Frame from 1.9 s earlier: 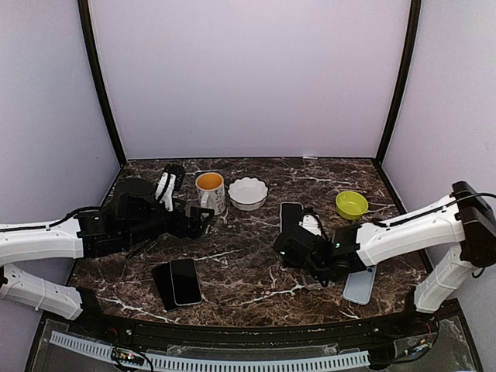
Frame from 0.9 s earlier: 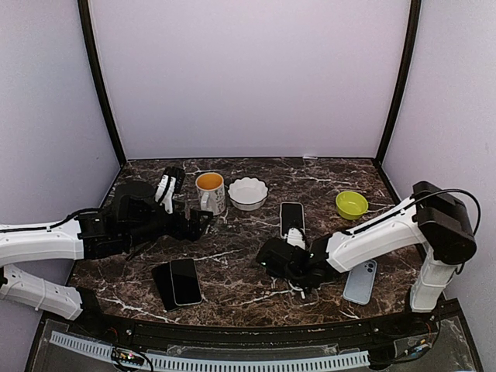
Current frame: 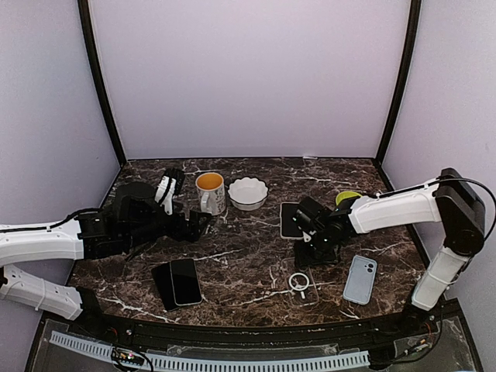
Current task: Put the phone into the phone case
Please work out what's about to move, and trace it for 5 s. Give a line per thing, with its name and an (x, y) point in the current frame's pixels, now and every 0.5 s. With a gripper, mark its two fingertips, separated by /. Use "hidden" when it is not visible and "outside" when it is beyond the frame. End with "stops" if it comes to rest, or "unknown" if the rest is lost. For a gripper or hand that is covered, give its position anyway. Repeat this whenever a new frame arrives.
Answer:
silver-edged black phone: (185, 281) (185, 281) (185, 281) (185, 281) (185, 281) (185, 281) (191, 281) (216, 279) (225, 278) (227, 278) (230, 278)
robot's left gripper: (182, 206)/(210, 216) (182, 206)/(210, 216) (181, 206)/(209, 216) (181, 206)/(209, 216) (162, 223)/(189, 228) (162, 267)/(179, 268) (174, 282)/(182, 280) (201, 282)/(209, 282) (210, 259)/(218, 258) (161, 213)/(184, 208) (158, 213)/(181, 209)
robot's right gripper: (296, 265)/(310, 264) (308, 264)/(310, 264) (310, 266)/(310, 266) (302, 266)/(315, 265) (246, 250)/(280, 243) (228, 257)/(262, 250) (236, 267)/(270, 259) (243, 262)/(277, 253) (240, 241)/(275, 237) (209, 261)/(243, 258) (212, 280)/(246, 276)

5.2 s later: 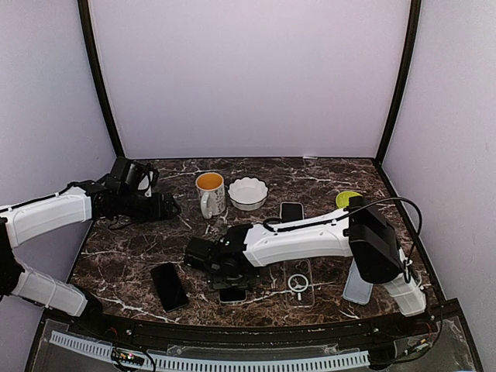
silver-edged black phone: (232, 278) (249, 290) (245, 296) (244, 296) (246, 290) (263, 263) (297, 270) (297, 275) (298, 279) stops
robot's left gripper: (158, 215)/(180, 211) (156, 216)/(179, 214) (162, 215)/(184, 214) (162, 216)/(184, 216) (162, 215)/(183, 215) (162, 216)/(183, 216) (166, 220)/(189, 219) stops
robot's right gripper: (220, 283)/(250, 279) (237, 294)/(262, 289) (228, 303)/(261, 292) (229, 302)/(260, 289) (233, 296)/(255, 287) (250, 251)/(276, 250) (287, 263)/(312, 265) (285, 271)/(310, 271) (285, 275)/(310, 275) (289, 278)/(313, 278) (287, 281)/(311, 279)

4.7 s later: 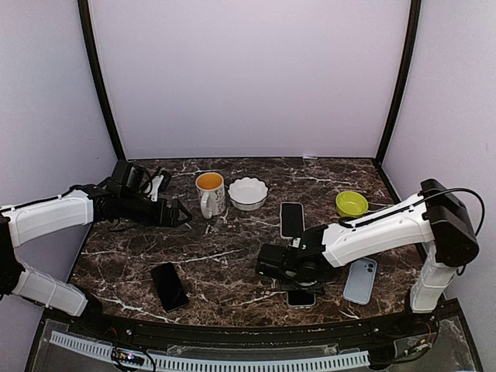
clear phone case: (299, 283) (299, 283) (298, 283) (298, 283) (298, 283) (298, 283) (298, 283) (298, 283) (289, 267) (277, 213) (275, 195)
silver-edged black phone: (300, 281) (300, 281) (298, 282) (298, 282) (298, 282) (298, 282) (298, 282) (298, 282) (289, 267) (277, 213) (275, 195)
robot's left gripper: (169, 218)/(191, 218) (169, 218)/(191, 218) (169, 218)/(191, 218) (169, 218)/(191, 218) (169, 218)/(191, 218) (168, 218)/(191, 218) (167, 219)/(190, 220) (166, 217)/(188, 219) (166, 216)/(187, 218) (216, 197)/(235, 204) (253, 175)/(268, 182)
robot's right gripper: (288, 280)/(312, 279) (287, 281)/(311, 279) (281, 282)/(315, 279) (302, 283)/(318, 283) (311, 296)/(313, 296) (291, 295)/(322, 289) (284, 287)/(319, 284) (285, 288)/(310, 285) (280, 284)/(306, 279) (262, 212)/(290, 206) (258, 203)/(286, 191)

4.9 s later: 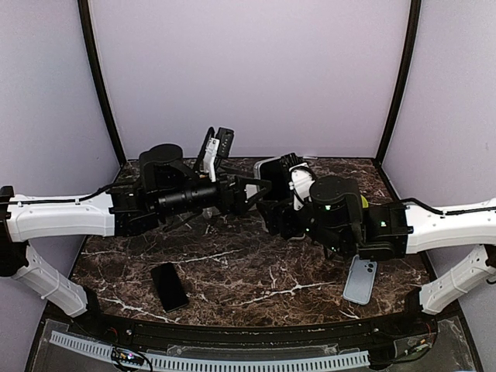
clear phone case: (275, 195) (276, 194) (267, 224) (263, 249) (262, 260) (261, 260) (260, 261) (263, 261) (271, 256) (279, 251) (281, 244)
silver-edged black phone: (275, 195) (276, 194) (267, 225) (263, 250) (262, 260) (261, 261) (260, 261) (263, 262) (271, 256) (279, 251) (281, 244)
robot's left gripper: (252, 176)/(269, 184) (262, 176)/(266, 179) (260, 195)/(263, 197) (265, 243)/(266, 247) (260, 253)/(261, 256) (258, 253)/(260, 257) (258, 253)/(259, 255) (260, 252)/(262, 255) (274, 231)/(274, 234) (275, 238)/(275, 241) (274, 221)/(274, 232)
robot's right gripper: (258, 203)/(286, 191) (255, 204)/(283, 190) (261, 213)/(293, 194) (275, 211)/(302, 196) (262, 235)/(288, 220) (259, 234)/(285, 220) (257, 233)/(284, 220) (272, 235)/(295, 213) (284, 236)/(290, 217) (287, 232)/(287, 230) (291, 222)/(291, 219)

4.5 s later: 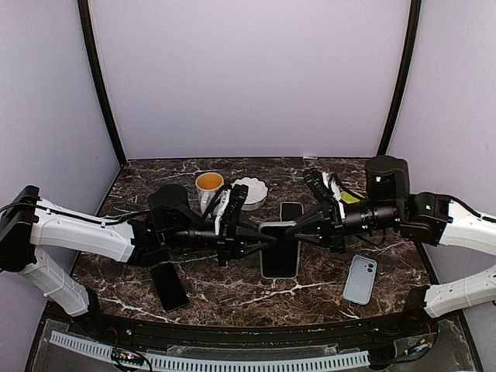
clear phone case: (280, 250) (281, 243) (281, 236) (283, 230) (291, 212) (291, 211) (293, 235) (295, 258) (294, 263) stops
silver-edged black phone: (280, 250) (281, 243) (281, 236) (283, 230) (291, 212) (291, 211) (293, 235) (295, 258) (294, 263) stops
robot's left gripper: (275, 237)/(275, 241) (274, 219)/(274, 231) (272, 217)/(272, 220) (272, 208)/(272, 212) (277, 221)/(277, 238) (279, 231)/(279, 243) (253, 198)/(268, 221) (249, 200)/(266, 222) (249, 201)/(266, 223) (248, 200)/(265, 222) (241, 196)/(261, 216)
robot's right gripper: (287, 232)/(287, 229) (291, 222)/(291, 218) (291, 224)/(292, 214) (286, 231)/(286, 229) (297, 211)/(297, 208) (297, 207)/(298, 204) (297, 240)/(298, 240) (297, 254)/(298, 254) (300, 260)/(307, 262) (303, 253)/(322, 253) (277, 248)/(308, 241)

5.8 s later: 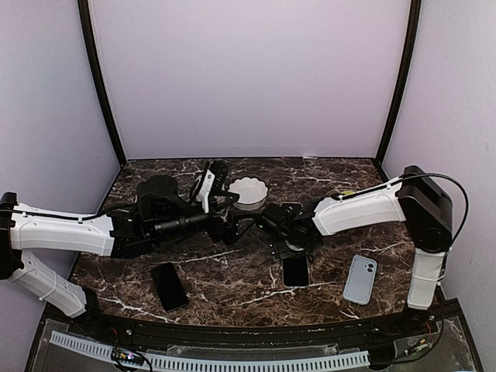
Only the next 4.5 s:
all-black phone: (169, 287) (169, 287) (169, 287) (169, 287) (169, 287) (169, 287) (169, 287) (169, 287) (174, 287) (183, 290)
light blue phone case: (360, 279) (360, 279) (360, 279) (358, 274) (325, 266) (265, 274) (248, 287) stops
robot's left gripper: (238, 197)/(258, 216) (188, 220)/(216, 221) (172, 233)/(201, 232) (171, 231)/(200, 231) (169, 206)/(199, 213) (138, 209)/(167, 214) (139, 239)/(167, 239) (143, 279)/(166, 271) (158, 280)/(172, 273) (170, 295)/(183, 289)
robot's right gripper: (280, 249)/(310, 239) (287, 230)/(319, 222) (344, 260)/(365, 260) (350, 267)/(351, 267) (320, 236)/(320, 236) (236, 268)/(236, 268) (218, 278)/(238, 275) (182, 267)/(207, 264) (186, 268)/(211, 265) (189, 268)/(214, 266)

